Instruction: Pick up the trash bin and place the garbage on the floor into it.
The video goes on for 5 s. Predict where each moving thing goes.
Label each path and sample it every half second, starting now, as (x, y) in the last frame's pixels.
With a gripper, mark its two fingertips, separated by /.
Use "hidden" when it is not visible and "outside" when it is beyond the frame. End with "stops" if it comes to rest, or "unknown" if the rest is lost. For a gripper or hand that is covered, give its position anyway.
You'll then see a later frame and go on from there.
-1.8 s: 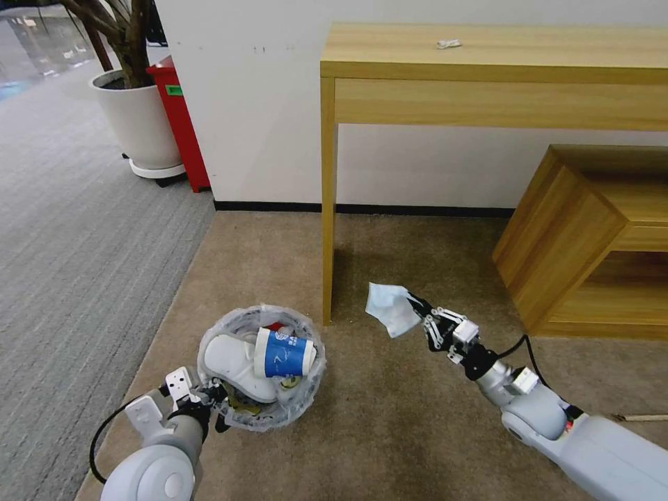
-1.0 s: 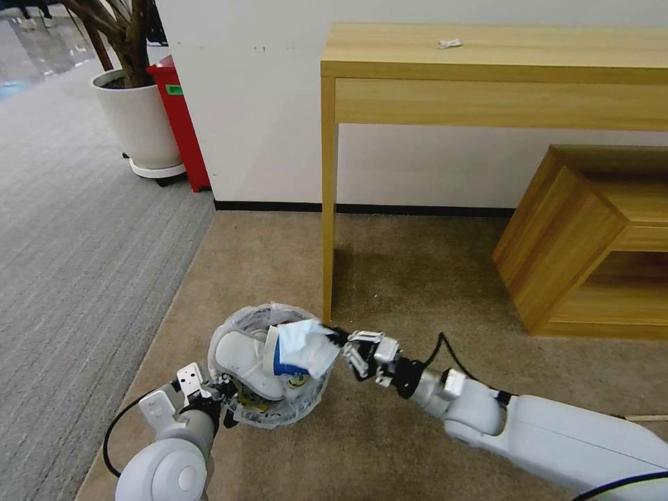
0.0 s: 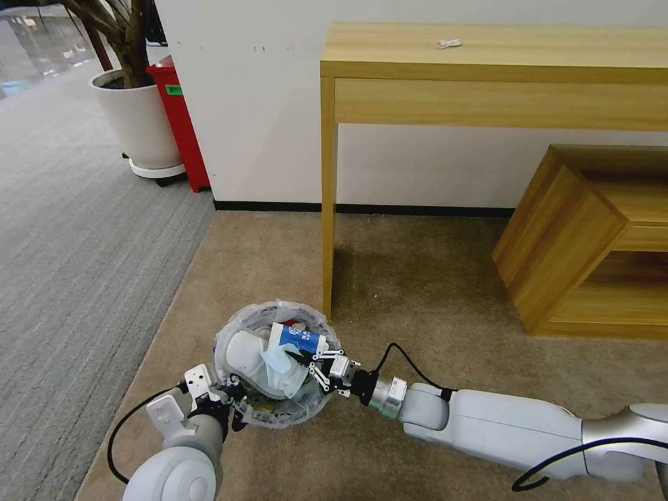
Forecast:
trash bin with plastic liner: (277, 365) (285, 372) (278, 372) (276, 368) (276, 365) (278, 364) (281, 363) (282, 364) (283, 366) (289, 376) (297, 375)
light blue face mask: (285, 369) (289, 371) (295, 360) (335, 339) (405, 327) (459, 359) (503, 387) (495, 388) (449, 349) (406, 324) (373, 346)
robot's left gripper: (239, 372)/(239, 372) (245, 375)/(245, 375) (237, 377)/(237, 377) (237, 377)/(237, 376) (232, 370)/(232, 370) (235, 365)/(235, 365) (239, 367)/(240, 367) (238, 366)/(238, 366) (240, 370)/(240, 370) (246, 377)/(247, 377) (256, 377)/(256, 377)
robot's right gripper: (289, 353)/(289, 353) (292, 338)/(283, 354) (314, 320)/(289, 361) (362, 290)/(331, 328) (448, 276)/(409, 303) (515, 324)/(476, 344) (556, 373)/(513, 391) (535, 360)/(491, 378) (485, 313)/(442, 335) (450, 287)/(409, 314) (409, 299)/(371, 334)

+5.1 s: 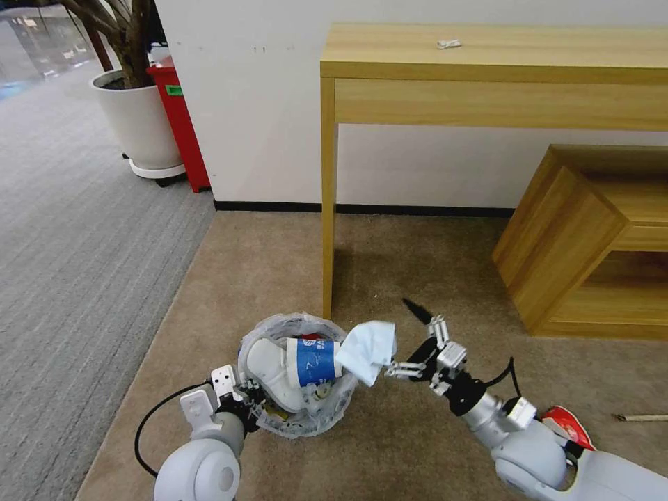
trash bin with plastic liner: (299, 375) (311, 372) (310, 362) (311, 363) (308, 369) (306, 365) stops
light blue face mask: (366, 351) (345, 376) (342, 383) (343, 386) (335, 393) (334, 388) (333, 384) stops
robot's left gripper: (258, 375)/(258, 375) (273, 375)/(273, 375) (272, 364)/(272, 364) (271, 364)/(272, 364) (267, 371)/(267, 371) (260, 368)/(261, 368) (263, 364)/(264, 364) stops
robot's right gripper: (400, 309)/(365, 346) (366, 329)/(335, 366) (366, 344)/(339, 384) (369, 353)/(343, 394) (378, 338)/(349, 379) (441, 291)/(403, 321) (553, 338)/(502, 351) (599, 403)/(542, 403) (605, 438)/(549, 435) (587, 435)/(540, 443) (622, 459)/(574, 469)

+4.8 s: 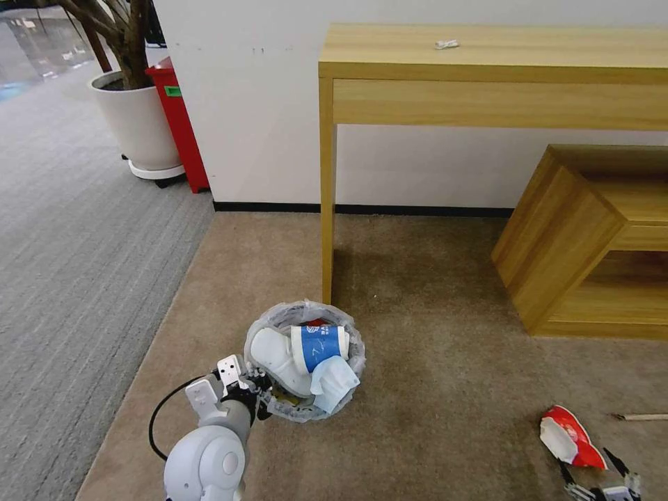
light blue face mask: (334, 383) (334, 382) (332, 381) (332, 382) (329, 381) (328, 385) (326, 390) (328, 390) (329, 387) (324, 386) (317, 387)
crushed red paper cup: (572, 436) (572, 436) (572, 436) (573, 433) (560, 427) (518, 369) (463, 307) (409, 303) (366, 324) (331, 346) (309, 360)
robot's right gripper: (604, 450)/(558, 459) (616, 453)/(571, 463) (588, 446)/(552, 456) (586, 444)/(562, 449) (568, 445)/(565, 445) (529, 391)/(528, 392) (461, 311)/(460, 311) (415, 315)/(414, 315) (382, 349)/(381, 350) (339, 358)/(339, 359) (321, 374)/(320, 375)

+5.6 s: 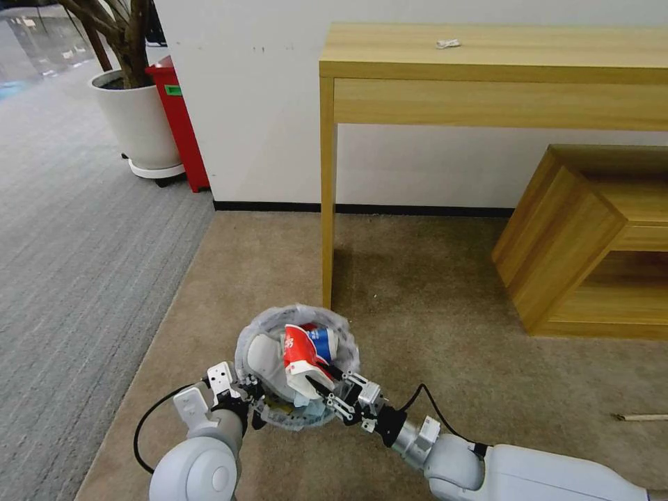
light blue face mask: (312, 391) (309, 396) (305, 399) (304, 398) (303, 399) (302, 398) (305, 396) (305, 391) (301, 385) stops
crushed red paper cup: (306, 362) (303, 385) (307, 382) (309, 383) (307, 391) (306, 390) (309, 387) (309, 383) stops
thin wooden stick: (660, 417) (660, 417) (660, 417) (660, 417) (660, 417) (660, 417) (660, 417) (658, 418) (654, 419) (613, 422) (530, 427)
robot's right gripper: (319, 366)/(310, 379) (331, 350)/(305, 386) (347, 316)/(315, 353) (354, 324)/(322, 361) (358, 312)/(324, 345) (425, 285)/(384, 301) (511, 293)/(462, 303) (591, 338)/(533, 335) (587, 342)/(530, 338) (583, 343)/(527, 339) (577, 343)/(522, 340)

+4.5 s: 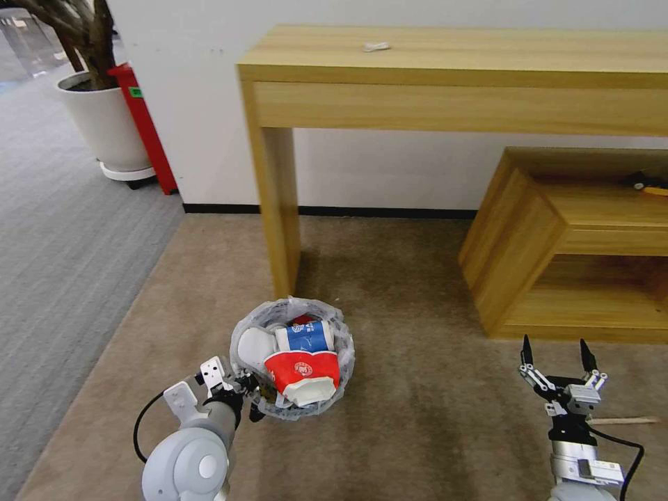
thin wooden stick: (613, 422) (530, 427) (504, 428) stops
robot's left gripper: (253, 366)/(254, 366) (256, 367)/(256, 367) (257, 365)/(257, 365) (259, 365)/(260, 365) (265, 363)/(266, 362) (267, 364)/(267, 364) (266, 363)/(266, 363) stops
robot's right gripper: (583, 343)/(527, 339) (577, 343)/(522, 340) (573, 341)/(516, 340) (591, 359)/(539, 377) (588, 412)/(551, 441) (575, 431)/(542, 460) (561, 431)/(531, 460) (543, 424)/(513, 451) (532, 423)/(506, 453) (526, 420)/(503, 450) (520, 417)/(498, 447)

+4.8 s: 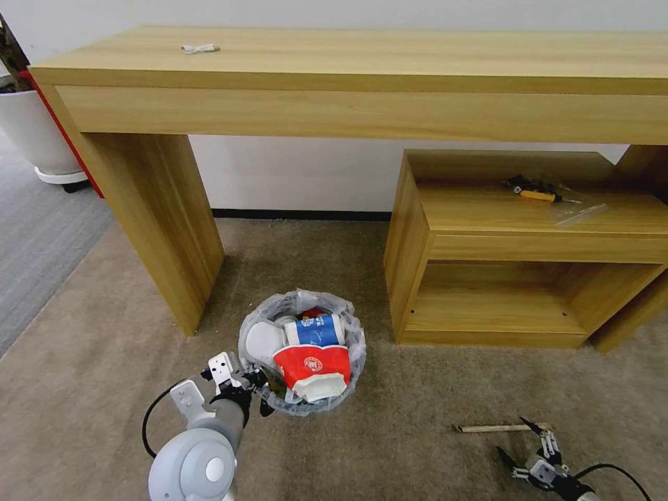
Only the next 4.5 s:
robot's right gripper: (524, 421)/(501, 450) (519, 417)/(496, 446) (517, 415)/(495, 444) (517, 408)/(494, 437) (517, 412)/(498, 436) (509, 419)/(502, 428) (510, 419)/(502, 429) (516, 413)/(497, 439) stops

